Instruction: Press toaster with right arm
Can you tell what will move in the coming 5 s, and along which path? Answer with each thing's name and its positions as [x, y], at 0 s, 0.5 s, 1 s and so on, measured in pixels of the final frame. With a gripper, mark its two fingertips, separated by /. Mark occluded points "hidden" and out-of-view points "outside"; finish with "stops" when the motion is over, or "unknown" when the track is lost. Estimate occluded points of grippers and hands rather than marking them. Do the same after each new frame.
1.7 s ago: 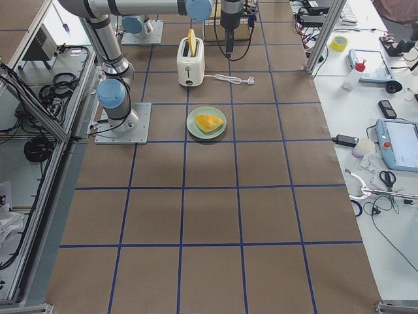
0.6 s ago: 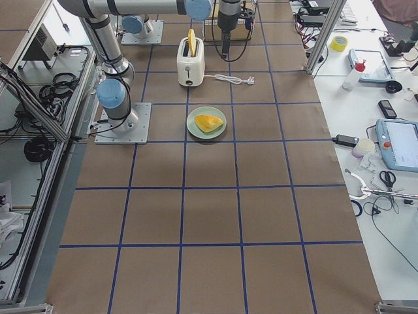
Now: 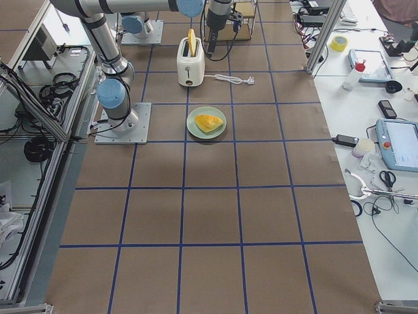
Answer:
robot's right gripper: [207, 44]/[205, 56] [189, 52]/[189, 53] [184, 59]/[184, 59] [184, 63]/[184, 63] [187, 63]/[187, 63] [188, 65]/[188, 65] [186, 67]/[186, 67] [185, 68]/[185, 69] [186, 71]/[186, 71] [186, 74]/[186, 74] [185, 77]/[185, 77]

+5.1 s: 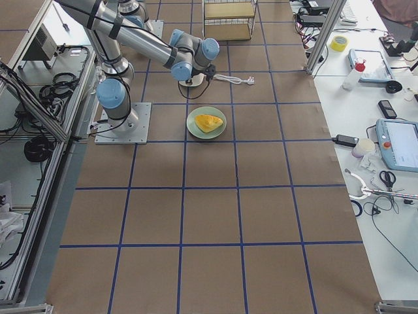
robot's right gripper: [185, 77]/[185, 77] [194, 72]/[194, 72] [203, 60]/[203, 60] [214, 48]/[213, 52] [225, 43]/[225, 56] [231, 43]/[233, 57] [235, 42]/[237, 56] [233, 43]/[235, 55] stops

